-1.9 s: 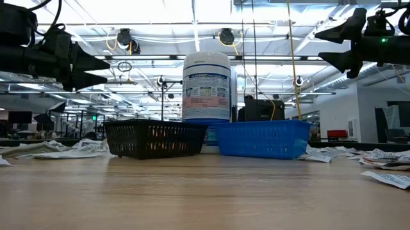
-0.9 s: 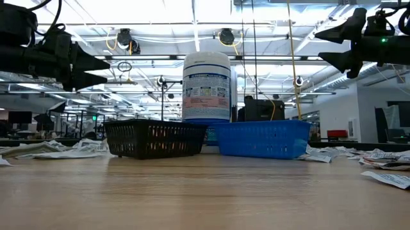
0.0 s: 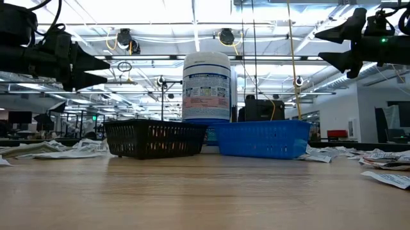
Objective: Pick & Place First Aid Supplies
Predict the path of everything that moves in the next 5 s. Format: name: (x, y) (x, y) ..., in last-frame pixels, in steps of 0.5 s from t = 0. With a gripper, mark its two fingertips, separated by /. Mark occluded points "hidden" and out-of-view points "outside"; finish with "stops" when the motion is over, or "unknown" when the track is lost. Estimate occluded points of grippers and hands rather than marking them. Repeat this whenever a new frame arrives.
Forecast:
robot's right gripper: (315, 38)/(319, 55) (313, 26)/(314, 42) (299, 9)/(303, 26) (298, 26)/(307, 43) (314, 55)/(331, 69) (313, 65)/(328, 78) (331, 93)/(339, 97) (343, 123)/(349, 125) (336, 142)/(341, 142) (337, 145)/(340, 145) (343, 150)/(346, 149)

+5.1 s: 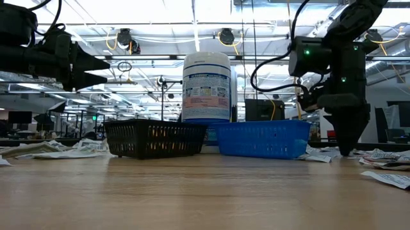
small white first aid packet: (334, 153) (334, 134) (334, 114) (299, 98) (263, 97) (243, 116) hidden hidden hidden hidden hidden
robot's right gripper: (344, 150)/(346, 149) (349, 147)/(349, 147) (342, 110)/(342, 110) (314, 81)/(314, 81) (269, 95)/(269, 95) (247, 112)/(247, 112) (245, 129)/(245, 129) (240, 121)/(246, 122) (251, 93)/(255, 95) (288, 98)/(295, 100) (321, 101)/(330, 103)

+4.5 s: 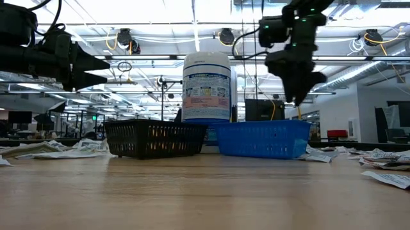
small white first aid packet: (345, 150) (345, 150) (345, 150) (345, 150) (347, 151) (348, 151) (347, 151) (348, 151) (349, 151) (346, 145) (329, 120)
robot's right gripper: (288, 98)/(295, 100) (321, 101)/(330, 103) (330, 127)/(340, 127) (331, 143)/(340, 143) (340, 145)/(340, 145) (336, 144)/(342, 143) (327, 138)/(337, 138) (329, 137)/(338, 137) (340, 146)/(350, 144) (339, 144)/(340, 144) (325, 112)/(325, 112)

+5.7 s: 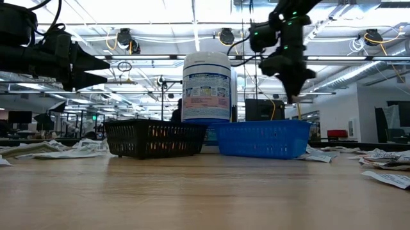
small white first aid packet: (297, 99) (256, 102) (247, 116) hidden hidden hidden hidden hidden hidden hidden hidden
robot's right gripper: (292, 98)/(292, 98) (252, 100)/(252, 100) (242, 121)/(242, 121) (238, 130)/(241, 130) (238, 127)/(245, 127) (250, 99)/(257, 100) (278, 102)/(284, 103) (331, 111)/(337, 111) (342, 128)/(348, 127) (342, 145)/(347, 143) (346, 144)/(347, 144)

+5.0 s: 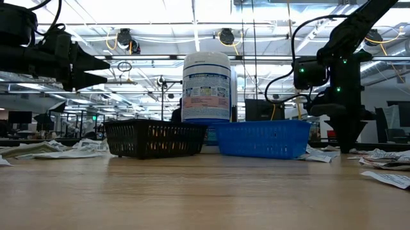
small white first aid packet: (343, 149) (351, 131) (338, 98) (308, 102) (276, 110) (251, 117) hidden hidden hidden hidden hidden
robot's right gripper: (346, 144)/(347, 144) (351, 124)/(352, 124) (340, 93)/(340, 93) (314, 98)/(314, 98) (268, 104)/(268, 104) (255, 119)/(255, 119) (248, 127)/(249, 127) (245, 126)/(250, 126) (248, 101)/(253, 102) (281, 109)/(287, 110) (354, 113)/(358, 114)

